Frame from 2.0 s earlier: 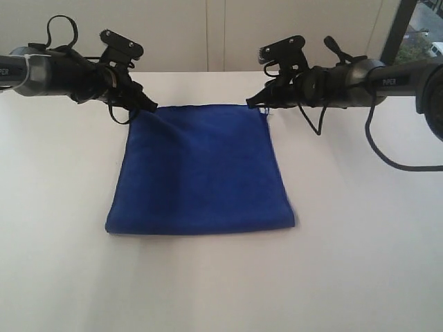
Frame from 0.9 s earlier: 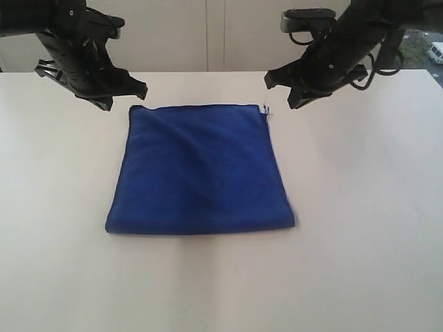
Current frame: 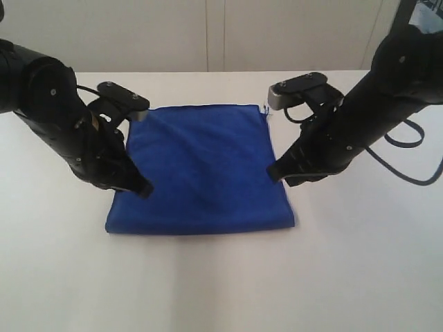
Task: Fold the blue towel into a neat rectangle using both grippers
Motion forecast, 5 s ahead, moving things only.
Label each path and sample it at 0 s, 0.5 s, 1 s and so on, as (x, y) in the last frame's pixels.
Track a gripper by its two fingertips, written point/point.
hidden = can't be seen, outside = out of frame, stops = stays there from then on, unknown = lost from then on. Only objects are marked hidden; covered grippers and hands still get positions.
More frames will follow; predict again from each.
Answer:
blue towel: (201, 172) (201, 172) (201, 172) (201, 173) (202, 175) (205, 184) (206, 189) stops
robot's left gripper: (122, 181)/(124, 182) (120, 191)/(131, 203) (122, 196)/(135, 222) (123, 211)/(135, 234) (127, 222)/(129, 225) (124, 243)/(125, 246) (121, 233)/(129, 256) (118, 190)/(126, 208) (105, 160)/(107, 162) stops
robot's right gripper: (288, 180)/(289, 180) (279, 208)/(287, 195) (281, 219)/(285, 199) (278, 229)/(281, 212) (282, 227)/(282, 226) (293, 244)/(293, 243) (293, 257)/(295, 234) (284, 203)/(293, 187) (288, 133)/(291, 132) (271, 108)/(275, 108) (261, 116)/(274, 116)

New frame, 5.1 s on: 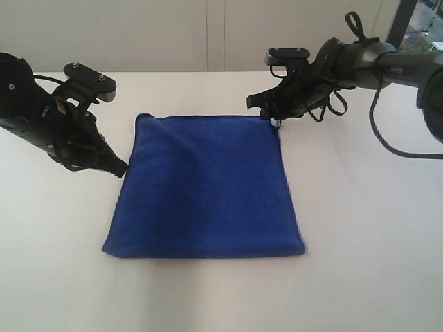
robot's left gripper: (104, 160)/(107, 161) (104, 160)/(107, 161) (104, 160)/(107, 161) (104, 160)/(107, 161) (104, 160)/(107, 161) (105, 158)/(107, 159) (122, 129)/(124, 129) (151, 138)/(153, 138) (154, 152)/(157, 152) stops
robot's right gripper: (260, 117)/(274, 117) (265, 120)/(266, 120) (268, 114)/(268, 114) (271, 115)/(271, 115) (273, 116)/(273, 116) (274, 116)/(277, 116) (269, 99)/(270, 99) (259, 124)/(259, 124) (267, 135)/(267, 135) (270, 133)/(270, 133) (257, 123)/(257, 123)

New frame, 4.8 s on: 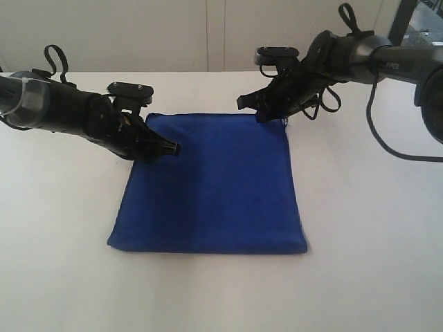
robot's left gripper: (155, 152)/(157, 152) (155, 152)/(157, 152) (155, 152)/(157, 152) (152, 131)/(154, 131) (132, 126)/(134, 127) (102, 174)/(104, 176) (116, 211)/(116, 214) (119, 206)/(124, 234) (122, 207)/(123, 243) (123, 209)/(121, 250) (127, 212)/(124, 253)
robot's right gripper: (258, 119)/(259, 119) (259, 125)/(259, 125) (262, 125)/(263, 125) (264, 104)/(265, 104) (279, 94)/(279, 94) (300, 145)/(300, 145) (306, 226)/(308, 217) (301, 255)/(302, 222) (296, 257)/(297, 224) (296, 256)/(296, 222) (296, 265)/(296, 231)

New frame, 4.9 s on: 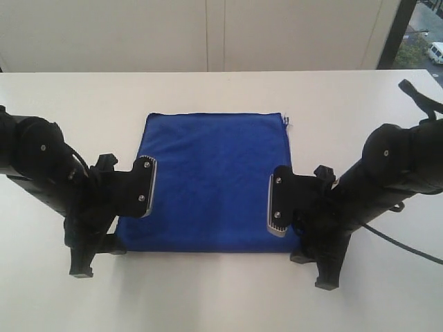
blue towel: (213, 185) (213, 185) (213, 184) (211, 182) (206, 184) (205, 201) (205, 203) (207, 193) (207, 182) (208, 172) (208, 163)
robot's left gripper: (126, 211)/(124, 252) (127, 217)/(125, 254) (127, 228)/(126, 242) (127, 230)/(126, 234) (116, 235)/(116, 240) (104, 254)/(104, 258) (106, 246)/(106, 250) (127, 180)/(128, 184) (131, 146)/(132, 149) (134, 126)/(136, 130) (141, 115)/(143, 118)
robot's right gripper: (296, 263)/(296, 229) (295, 265)/(296, 234) (295, 256)/(295, 246) (295, 245)/(295, 244) (295, 227)/(295, 225) (299, 248)/(299, 246) (294, 242)/(294, 240) (292, 190)/(293, 189) (285, 156)/(286, 155) (282, 133)/(283, 132) (278, 123)/(279, 122)

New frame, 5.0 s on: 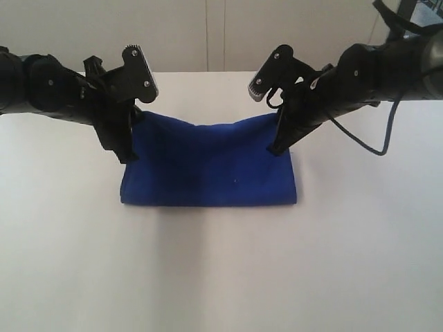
robot's left gripper: (141, 115)/(143, 118) (140, 114)/(142, 116) (142, 115)/(144, 117) (136, 105)/(149, 127) (136, 105)/(149, 127) (145, 140)/(147, 142) (86, 135)/(88, 135) (45, 126)/(48, 125) outside outside outside
robot's right gripper: (278, 123)/(279, 122) (276, 117)/(277, 116) (275, 115)/(275, 115) (269, 120)/(281, 104) (267, 120)/(283, 100) (277, 128)/(279, 126) (311, 126)/(311, 126) (340, 116)/(340, 116) (395, 99)/(396, 99) outside outside

